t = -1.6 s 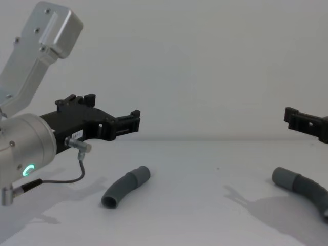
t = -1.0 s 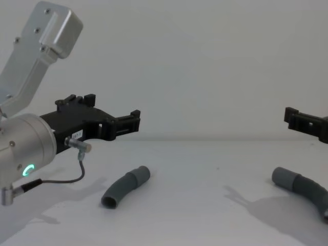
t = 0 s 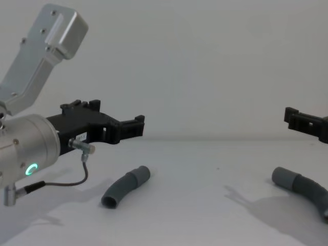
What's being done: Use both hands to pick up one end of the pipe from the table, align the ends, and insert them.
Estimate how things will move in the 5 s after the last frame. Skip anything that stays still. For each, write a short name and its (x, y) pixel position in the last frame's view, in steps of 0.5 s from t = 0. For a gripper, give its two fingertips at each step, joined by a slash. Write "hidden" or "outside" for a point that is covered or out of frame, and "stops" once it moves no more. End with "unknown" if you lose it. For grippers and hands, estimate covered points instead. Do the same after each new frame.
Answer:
left gripper: (96, 105)/(140, 121) (99, 120)/(144, 135) (103, 136)/(148, 148) (105, 150)/(150, 161) (102, 159)/(147, 171) (100, 168)/(144, 180) (103, 173)/(147, 185) (108, 176)/(150, 188) (112, 178)/(151, 191) (118, 180)/(147, 190) (126, 183)/(141, 189)

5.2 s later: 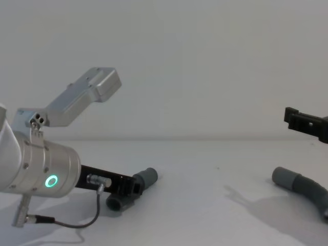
right gripper: (289, 114)/(327, 104) (292, 124)/(327, 114) (294, 150)/(327, 138) (289, 161)/(326, 148) (285, 172)/(324, 160) (284, 183)/(323, 172) (286, 186)/(325, 175) (287, 186)/(326, 176) (289, 189)/(327, 179) (290, 194)/(327, 184) (293, 196)/(323, 187)

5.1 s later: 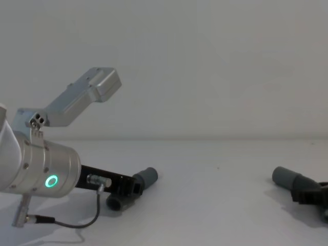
gray corrugated pipe with white connector: (133, 187) (133, 187) (133, 187) (139, 167) (143, 148) (148, 130) (152, 112) (150, 107) (154, 107) (160, 107) (166, 107)
gray corrugated pipe with gray socket: (305, 189) (303, 191) (303, 191) (303, 166) (300, 141) (297, 118) (293, 95) (289, 91) (287, 98) (284, 107) (282, 116)
left gripper: (128, 183)/(140, 189) (128, 183)/(140, 189) (128, 183)/(140, 189) (133, 164)/(144, 170) (136, 146)/(147, 153) (139, 127)/(148, 135) (141, 108)/(150, 118) (139, 103)/(146, 114) (143, 102)/(149, 114) (149, 102)/(155, 114) (154, 102)/(160, 114)
right gripper: (295, 196)/(321, 188) (303, 194)/(316, 189) (303, 194)/(316, 189) (302, 169)/(315, 164) (301, 146)/(314, 140) (300, 124)/(313, 116) (299, 102)/(312, 92) (296, 100)/(306, 88) (293, 107)/(301, 95) (290, 116)/(297, 103) (286, 124)/(293, 111)

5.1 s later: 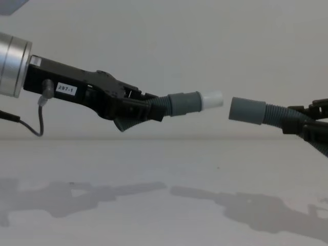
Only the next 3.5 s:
gray corrugated pipe with white connector: (167, 107) (171, 110) (177, 112) (181, 113) (182, 113) (180, 119) (177, 122) (180, 124)
gray corrugated pipe with gray socket: (281, 118) (282, 115) (282, 114) (283, 114) (283, 114) (284, 112) (283, 107) (255, 153)
left gripper: (155, 103)/(161, 114) (159, 106)/(165, 118) (165, 108)/(171, 120) (170, 109)/(175, 120) (171, 109)/(177, 122) (169, 115)/(175, 129) (168, 119)/(172, 133) (168, 118)/(173, 131)
right gripper: (285, 126)/(292, 113) (286, 124)/(292, 111) (286, 122)/(292, 109) (286, 123)/(292, 110) (287, 123)/(292, 110) (288, 119)/(293, 105) (290, 113)/(292, 96) (291, 112)/(292, 94)

